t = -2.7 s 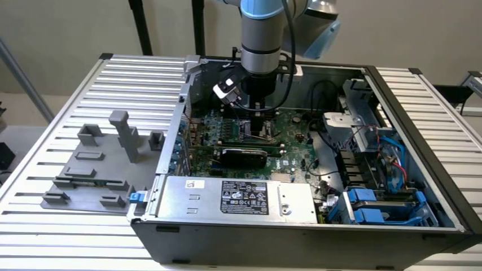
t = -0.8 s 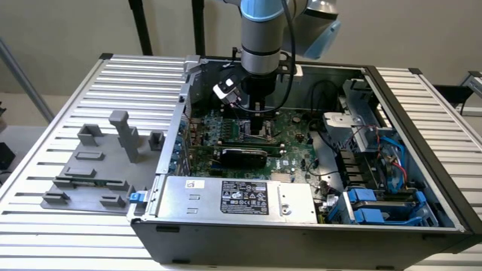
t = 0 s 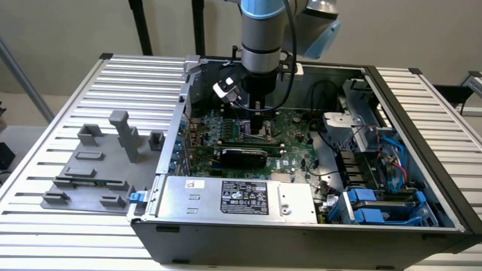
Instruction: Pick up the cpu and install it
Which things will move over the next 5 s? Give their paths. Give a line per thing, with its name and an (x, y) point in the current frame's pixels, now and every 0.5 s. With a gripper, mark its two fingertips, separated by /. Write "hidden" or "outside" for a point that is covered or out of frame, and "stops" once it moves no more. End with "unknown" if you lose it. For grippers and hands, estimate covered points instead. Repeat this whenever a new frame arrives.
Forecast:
gripper: (255, 133)/(254, 118) (255, 132)/(255, 120) (255, 130)/(255, 125) (255, 128)/(255, 128) (255, 128)/(255, 128) (255, 128)/(255, 128) (255, 128)/(255, 128) (257, 128)/(257, 127) (261, 124)/(261, 124) (268, 120)/(268, 120) (277, 115)/(277, 115)

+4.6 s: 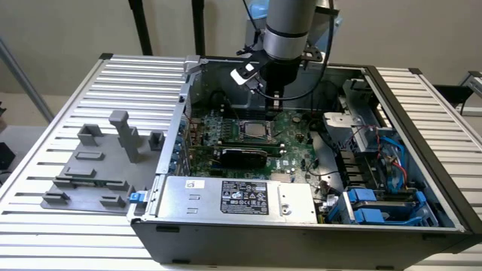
metal CPU socket retention plate: (276, 123) (276, 123) (276, 123) (276, 123) (276, 123) (276, 123) (276, 123) (273, 122) (269, 123) (262, 127) (256, 130)
gripper: (269, 119)/(269, 119) (279, 115)/(279, 114) (289, 113)/(289, 113) (297, 114)/(297, 114) (298, 116)/(298, 116) (297, 119)/(297, 119) (293, 120)/(293, 120) (287, 120)/(287, 120) (280, 119)/(280, 119) (273, 119)/(273, 119) (263, 119)/(263, 119)

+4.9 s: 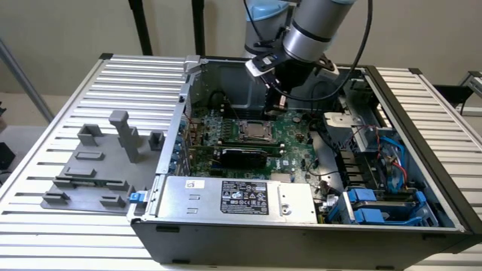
gripper: (265, 119)/(265, 119) (254, 120)/(254, 120) (245, 121)/(245, 121) (242, 124)/(242, 124) (242, 126)/(242, 126) (242, 129)/(242, 129) (241, 132)/(241, 131) (241, 132)/(241, 131) (240, 129)/(240, 129) (236, 126)/(236, 126) (230, 125)/(230, 125)

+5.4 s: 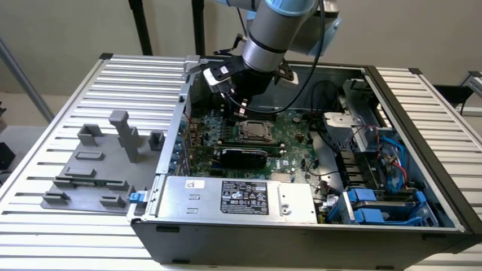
gripper: (230, 125)/(230, 125) (230, 125)/(230, 125) (230, 125)/(230, 125) (229, 125)/(229, 125) (228, 123)/(228, 123) (228, 122)/(228, 121) (228, 120)/(228, 120) (227, 118)/(227, 118) (226, 116)/(226, 115) stops

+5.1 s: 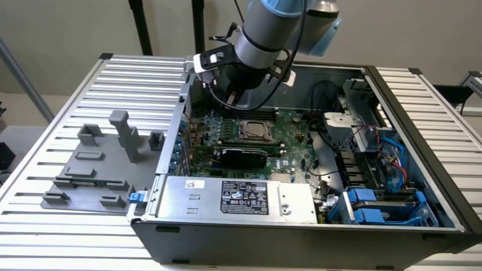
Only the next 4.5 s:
gripper: (225, 111)/(226, 111) (225, 111)/(225, 110) (225, 110)/(225, 110) (225, 108)/(225, 108) (224, 105)/(224, 105) stops

